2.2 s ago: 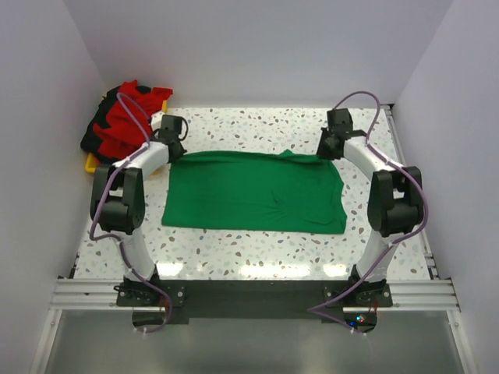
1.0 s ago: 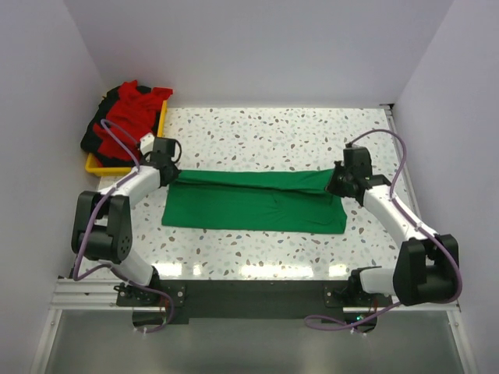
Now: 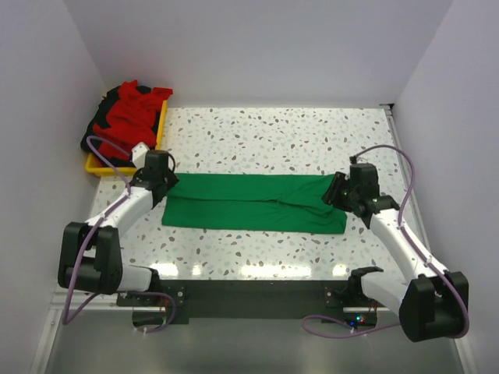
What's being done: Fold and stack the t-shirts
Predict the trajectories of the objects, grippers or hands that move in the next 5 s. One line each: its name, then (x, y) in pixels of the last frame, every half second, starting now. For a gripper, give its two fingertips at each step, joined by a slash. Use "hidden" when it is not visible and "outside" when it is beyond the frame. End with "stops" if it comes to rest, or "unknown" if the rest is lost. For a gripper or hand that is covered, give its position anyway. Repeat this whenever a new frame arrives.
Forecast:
green t-shirt: (254, 203) (254, 203) (254, 203) (257, 200) (266, 201) (276, 205) (276, 205) (276, 205) (276, 207) stops
robot's left gripper: (163, 185)/(171, 178) (184, 186)/(190, 183) (208, 195)/(211, 194) (217, 205)/(219, 205) (228, 225)/(231, 224) (261, 233)/(264, 233) (259, 224)/(263, 224) (240, 214)/(244, 214) (239, 216)/(243, 216) (239, 217)/(243, 217) (235, 225)/(238, 225)
robot's right gripper: (323, 198)/(333, 201) (307, 200)/(317, 202) (306, 205)/(315, 208) (304, 187)/(313, 191) (293, 158)/(302, 160) (288, 148)/(300, 150) (294, 147)/(308, 148) (275, 158)/(288, 157) (282, 164)/(287, 164) (293, 171)/(294, 171) (293, 173)/(296, 173)

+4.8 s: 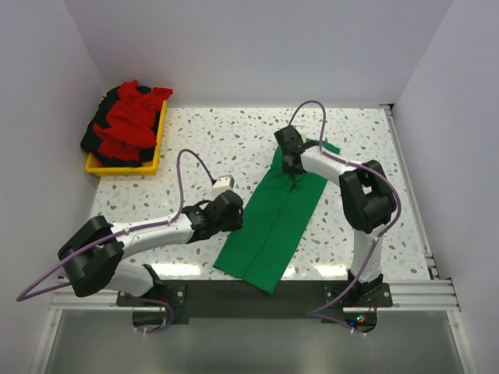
robot's left gripper: (237, 220)/(241, 219) (231, 233)/(235, 232) (235, 237)/(238, 236) (234, 238)/(237, 237) (233, 239)/(236, 238) stops
robot's right gripper: (292, 170)/(295, 171) (296, 174)/(299, 175) (303, 181)/(304, 181) (304, 188)/(305, 188) (304, 166)/(310, 168) (300, 162)/(309, 163) (300, 167)/(309, 167) (309, 177)/(311, 177) (316, 183)/(318, 183) (317, 189)/(320, 191) (311, 173)/(317, 175)

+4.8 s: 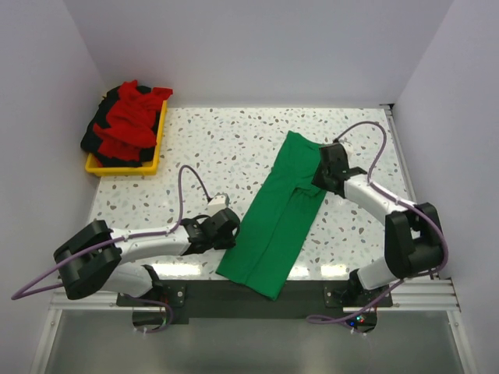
green t-shirt: (280, 215) (280, 212) (282, 188) (283, 176) stops
robot's left gripper: (230, 240)/(234, 240) (228, 240)/(232, 239) (227, 220)/(233, 219) (233, 214)/(242, 213) (242, 216)/(246, 216) (248, 229)/(250, 229) (247, 234)/(249, 234) (247, 234)/(249, 234) (247, 234)/(249, 234) (244, 234)/(248, 234) (238, 231)/(247, 232)
robot's right gripper: (316, 181)/(322, 183) (300, 166)/(307, 168) (287, 142)/(297, 143) (273, 128)/(293, 129) (293, 132)/(311, 136) (294, 214)/(303, 216) (298, 229)/(307, 231) (291, 224)/(299, 226) (297, 240)/(305, 242) (303, 244)/(312, 247) (304, 242)/(313, 245)

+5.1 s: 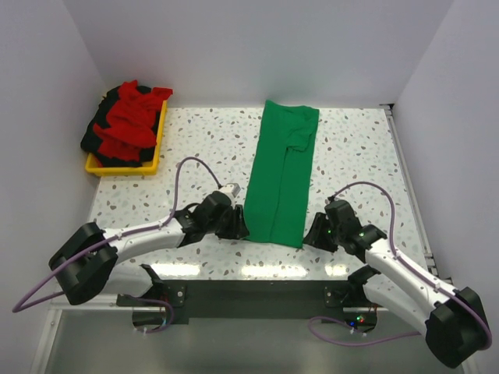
robot's left gripper: (239, 232)/(248, 233) (244, 235)/(251, 236) (241, 236)/(248, 237) (240, 236)/(247, 236) (236, 234)/(243, 234) (233, 233)/(241, 233) (233, 236)/(241, 236) (230, 236)/(238, 236) (231, 236)/(240, 235) (236, 235)/(243, 235) (240, 236)/(245, 236)
robot's right gripper: (304, 241)/(312, 244) (302, 242)/(311, 245) (286, 227)/(292, 229) (261, 228)/(265, 229) (267, 236)/(271, 237) (267, 236)/(270, 236) (267, 236)/(270, 236) (268, 235)/(275, 237) (282, 232)/(290, 234) (299, 241)/(307, 243) (298, 246)/(306, 249)

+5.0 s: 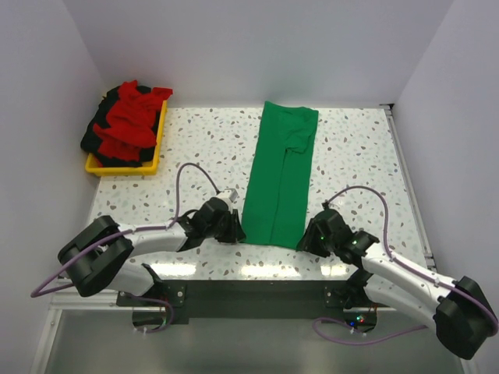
green t-shirt: (281, 177) (281, 178) (278, 185) (277, 189) (278, 177) (277, 170) (277, 175) (277, 176) (277, 178) (278, 181) (278, 184)
robot's left gripper: (240, 236)/(245, 236) (243, 239)/(245, 239) (243, 251)/(244, 251) (244, 252)/(245, 252) (253, 202)/(255, 202) (248, 179)/(253, 178) (231, 211)/(238, 210) (235, 214)/(245, 213) (239, 212)/(249, 211) (245, 212)/(255, 211) (258, 224)/(263, 225)
robot's right gripper: (298, 246)/(305, 249) (299, 247)/(301, 247) (303, 255)/(303, 255) (307, 258)/(307, 258) (297, 211)/(297, 211) (298, 187)/(298, 187) (298, 210)/(298, 210) (297, 232)/(297, 232) (300, 241)/(300, 241) (303, 246)/(303, 246) (306, 249)/(306, 249)

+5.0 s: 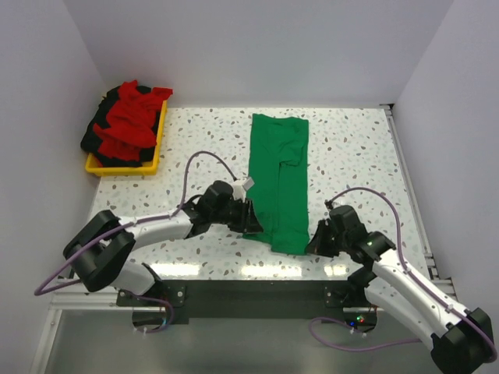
green t-shirt: (278, 184) (278, 185) (278, 185) (278, 185) (278, 186) (278, 189) (279, 191) (279, 192) (279, 194) stops
robot's left gripper: (258, 228)/(262, 229) (242, 237)/(251, 239) (242, 219)/(253, 222) (248, 223)/(258, 226) (253, 228)/(253, 229) (249, 248)/(249, 248) (243, 261)/(249, 265) (247, 253)/(252, 255) (252, 258)/(255, 260) (247, 262)/(251, 264) (246, 256)/(252, 259)
robot's right gripper: (306, 250)/(306, 250) (308, 253)/(308, 253) (308, 253)/(308, 253) (307, 252)/(307, 252) (307, 252)/(307, 252) (309, 254)/(309, 254) (311, 258)/(313, 259) (310, 260)/(316, 261) (311, 259)/(316, 261) (310, 259)/(317, 261) (307, 258)/(313, 260)

